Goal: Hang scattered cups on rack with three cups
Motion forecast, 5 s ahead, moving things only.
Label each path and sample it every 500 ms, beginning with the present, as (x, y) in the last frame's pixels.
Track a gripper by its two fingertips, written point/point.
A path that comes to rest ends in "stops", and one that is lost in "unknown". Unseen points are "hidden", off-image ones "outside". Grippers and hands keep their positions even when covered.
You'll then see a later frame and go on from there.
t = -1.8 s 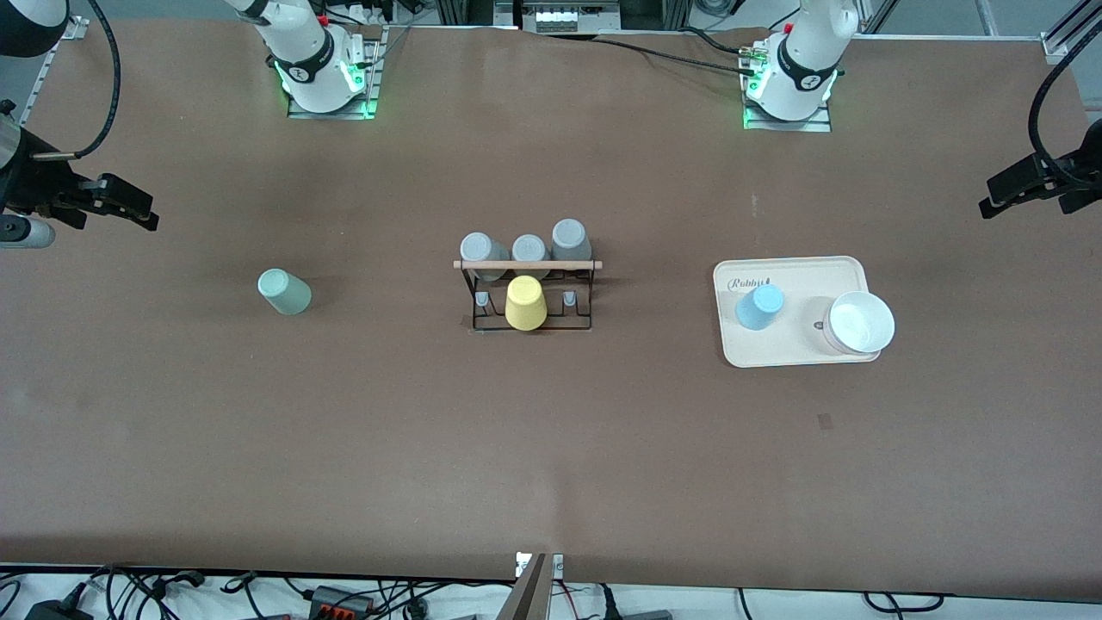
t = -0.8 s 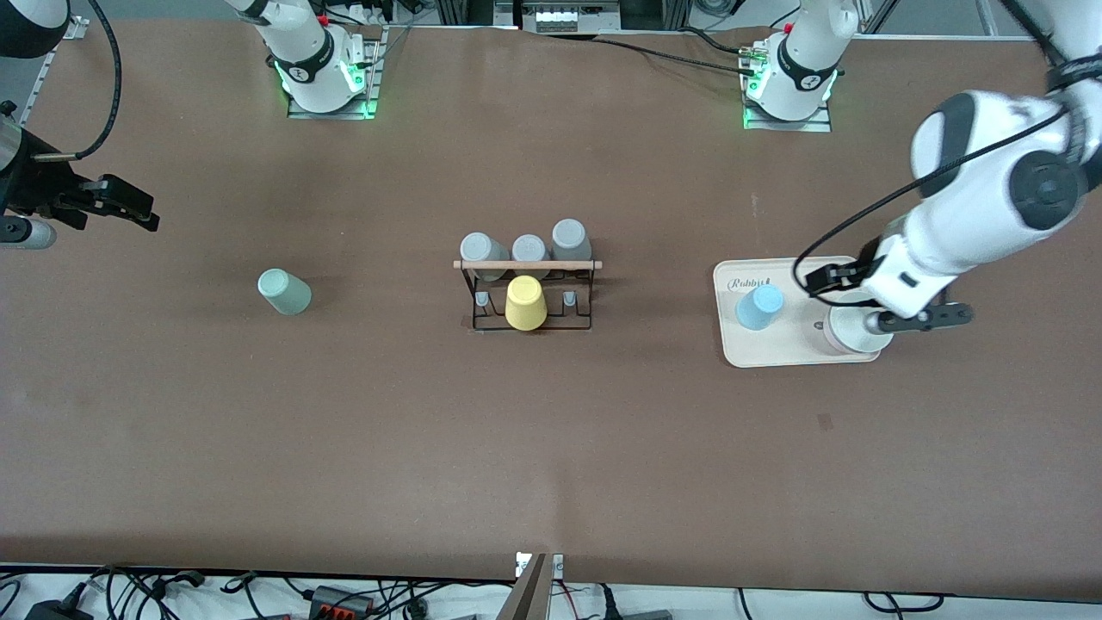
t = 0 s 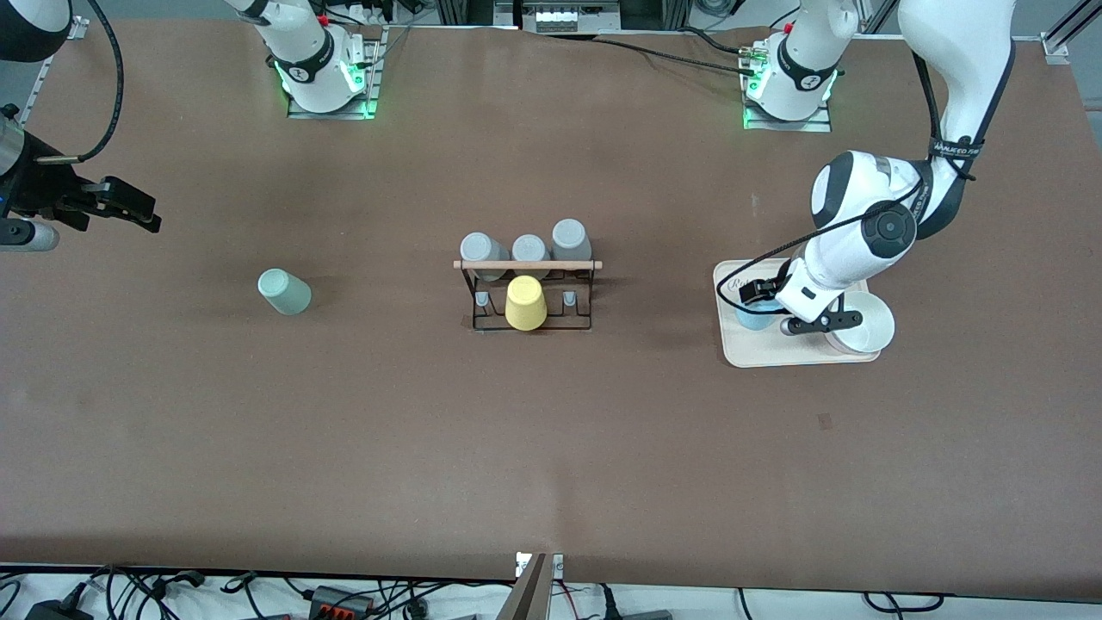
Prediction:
light blue cup: (759, 307) (759, 307) (761, 311) (727, 310) (678, 307) (624, 303) (580, 300) (570, 300) hidden (567, 307) (570, 304)
robot's left gripper: (751, 299)/(795, 294) (748, 300)/(788, 295) (752, 301)/(782, 297) (760, 312)/(793, 306) (679, 302)/(714, 292) (608, 294)/(641, 280) (563, 288)/(595, 273) (556, 292)/(586, 277) (557, 295)/(586, 280) (554, 296)/(585, 281) (557, 312)/(600, 289)
robot's right gripper: (89, 225)/(155, 226) (88, 225)/(154, 227) (88, 227)/(154, 229) (88, 227)/(154, 229) (88, 230)/(153, 232) (88, 232)/(154, 234) (87, 232)/(152, 234) (88, 232)/(153, 234) (90, 232)/(155, 233) (94, 234)/(160, 235) (109, 248)/(172, 250)

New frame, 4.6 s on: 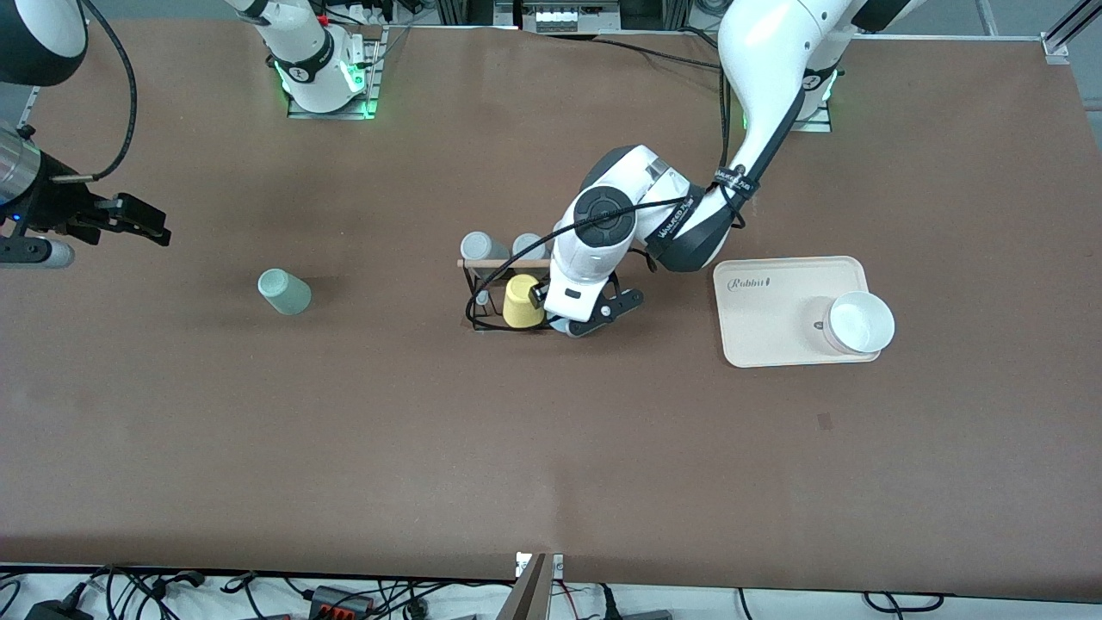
pale green cup: (284, 291) (284, 291) (284, 291) (284, 291) (284, 291) (284, 291) (283, 294) (288, 303) (348, 304) (424, 302) (466, 299)
robot's left gripper: (550, 298)/(587, 280) (573, 322)/(616, 297) (688, 324)/(738, 299) (812, 284)/(872, 273) (870, 257)/(934, 251) (923, 237)/(991, 239) (963, 207)/(1035, 212) (959, 182)/(1033, 187) (965, 181)/(1040, 180) (957, 184)/(1032, 183) (953, 182)/(1027, 183)
robot's right gripper: (100, 238)/(164, 239) (112, 250)/(175, 251) (140, 261)/(199, 262) (208, 293)/(259, 292) (239, 290)/(285, 290) (249, 286)/(294, 286) (259, 287)/(292, 287) (251, 298)/(284, 297) (318, 297)/(354, 298) (413, 284)/(448, 293) (443, 284)/(477, 295)

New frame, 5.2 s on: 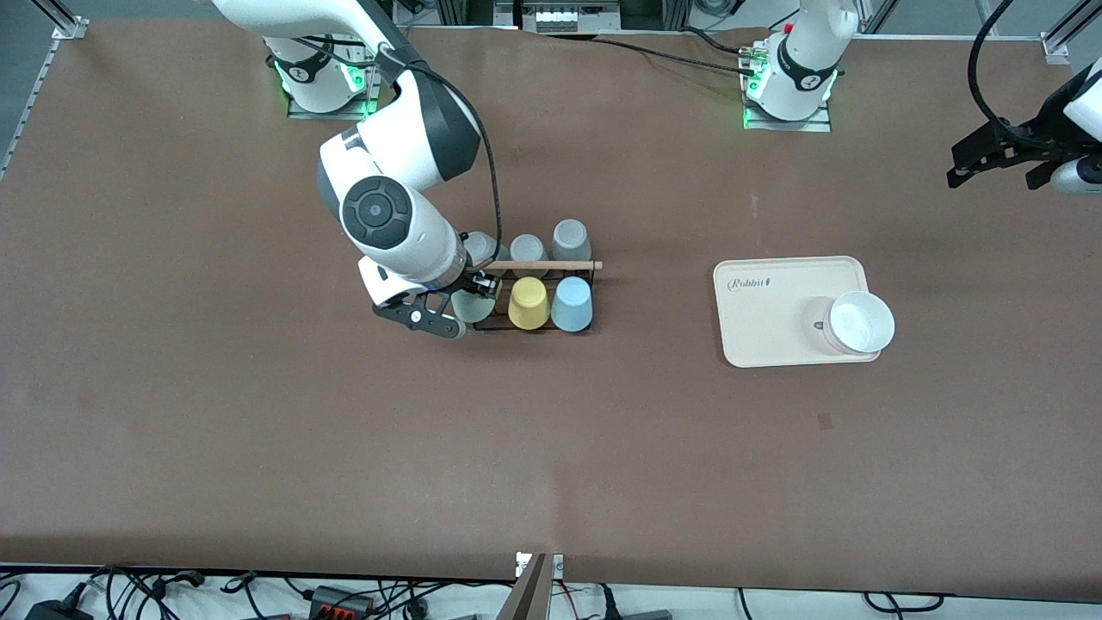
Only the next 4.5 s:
robot's left gripper: (952, 181)/(1027, 182) (945, 181)/(1019, 181) (945, 181)/(1019, 181) (945, 181)/(1019, 181) (959, 194)/(1034, 193) (971, 199)/(1046, 197) (972, 204)/(1047, 203) (979, 218)/(1057, 217) stops
robot's right gripper: (450, 281)/(484, 292) (458, 280)/(491, 291) (467, 284)/(498, 295) (458, 285)/(503, 304) (374, 301)/(423, 323) (202, 327)/(256, 341) (70, 306)/(140, 311) (50, 297)/(121, 300) (74, 252)/(141, 254) (86, 241)/(152, 243)

